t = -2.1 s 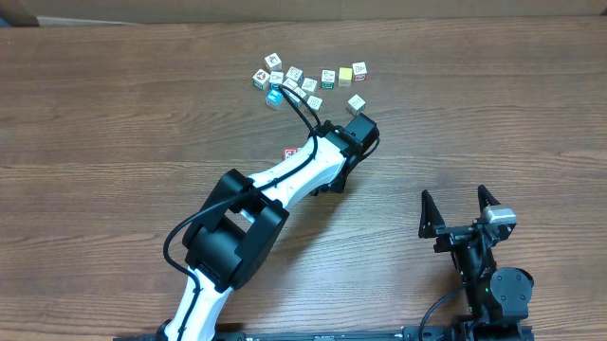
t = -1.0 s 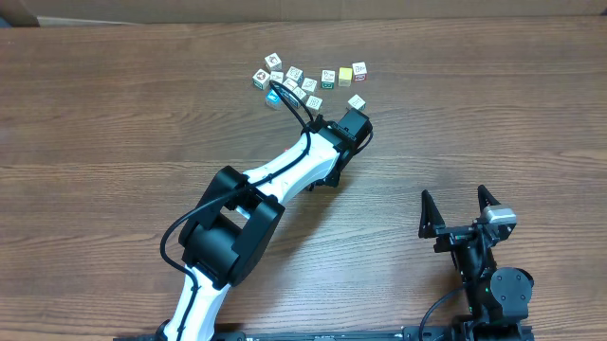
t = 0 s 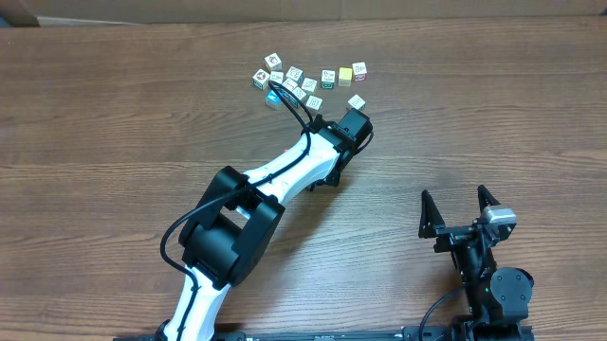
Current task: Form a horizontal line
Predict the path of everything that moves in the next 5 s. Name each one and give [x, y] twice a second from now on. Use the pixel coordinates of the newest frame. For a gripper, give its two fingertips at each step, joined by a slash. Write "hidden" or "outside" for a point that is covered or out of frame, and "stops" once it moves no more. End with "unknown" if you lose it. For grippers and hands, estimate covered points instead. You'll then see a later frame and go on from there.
robot's left gripper: [306, 170]/[306, 170] [305, 169]/[305, 169] [305, 169]/[305, 169] [305, 170]/[305, 170] [304, 170]/[304, 170] [304, 169]/[305, 169] [304, 169]/[304, 169] [305, 174]/[305, 174] [331, 164]/[331, 164] [331, 149]/[331, 149] [322, 145]/[322, 145]

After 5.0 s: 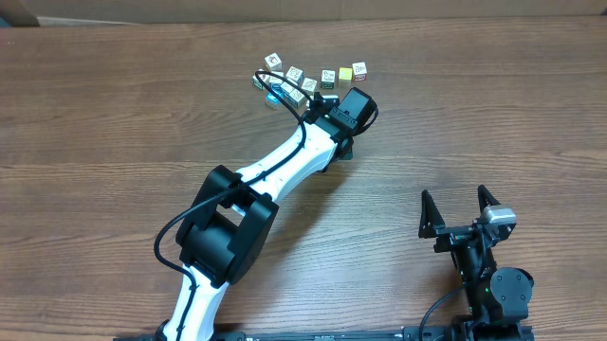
robot's left gripper: [322, 145]/[322, 145] [317, 146]/[317, 146] [315, 147]/[316, 147] [313, 147]/[313, 147] [321, 143]/[322, 143] [300, 103]/[300, 103] [179, 116]/[217, 98] [167, 119]/[204, 98] stops

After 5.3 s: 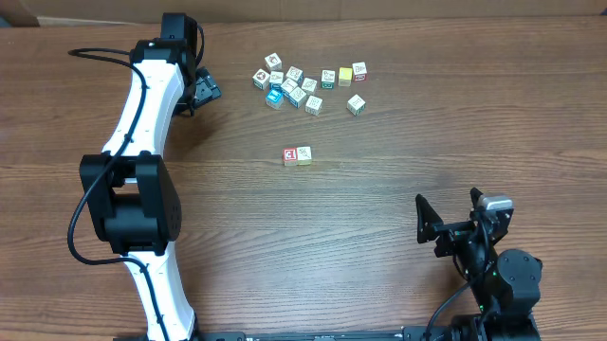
robot's right gripper: [421, 197]/[468, 189] [432, 143]/[486, 132] [399, 62]/[442, 58] [311, 105]/[353, 107] [296, 118]/[339, 117] [335, 76]/[366, 84] [340, 86]/[374, 95] [347, 99]/[373, 111] [348, 97]/[371, 108] [351, 101]/[368, 110] [354, 104]/[365, 109]

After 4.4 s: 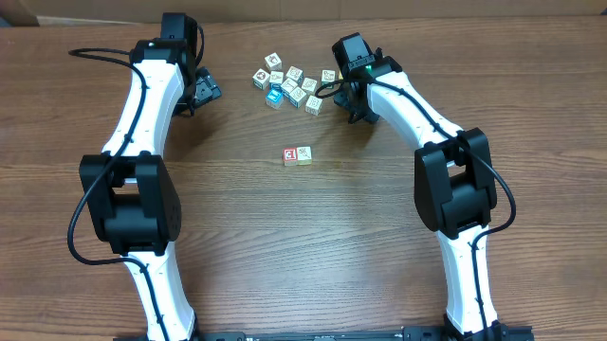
white picture block: hidden hidden hidden hidden hidden hidden [343, 131] [330, 139] [330, 142] [328, 144] [325, 146]
robot's right gripper: [350, 101]/[369, 110] [354, 103]/[365, 108] [352, 110]/[367, 113] [351, 106]/[364, 108] [350, 105]/[363, 108] [354, 110]/[364, 111] [338, 128]/[348, 130] [327, 136]/[337, 137] [328, 140]/[339, 140] [322, 142]/[332, 143] [322, 143]/[332, 143]

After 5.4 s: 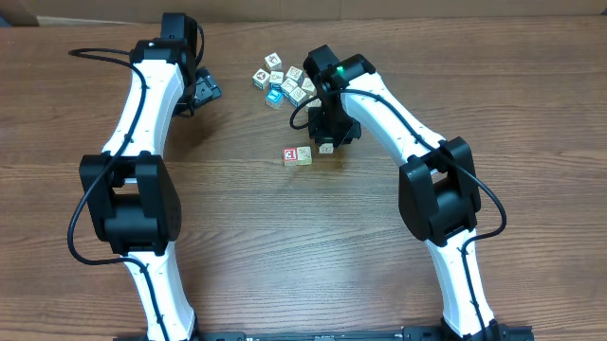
white picture block: [326, 146] [327, 149] [327, 149] [327, 149] [326, 149] [322, 149] [318, 151] stops
robot's right gripper: [322, 143]/[333, 143] [316, 139]/[334, 138] [330, 129]/[348, 128] [343, 137]/[348, 137] [338, 147]/[343, 147] [334, 142]/[339, 142] [329, 146]/[334, 146] [324, 128]/[330, 128] [323, 130]/[327, 130] [321, 133]/[321, 133] [316, 134]/[316, 134]

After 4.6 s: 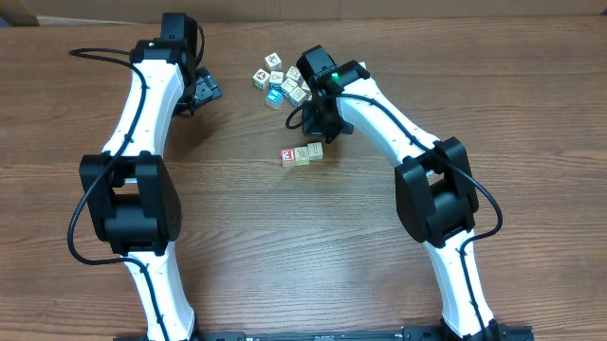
robot's right gripper: [321, 133]/[321, 133] [316, 135]/[316, 135] [319, 140]/[319, 140] [320, 142]/[320, 142] [321, 143]/[321, 143] [322, 144]/[322, 144] [314, 132]/[314, 132] [278, 126]/[278, 126] [257, 150]/[257, 150] [266, 156]/[266, 156] [273, 155]/[273, 155]

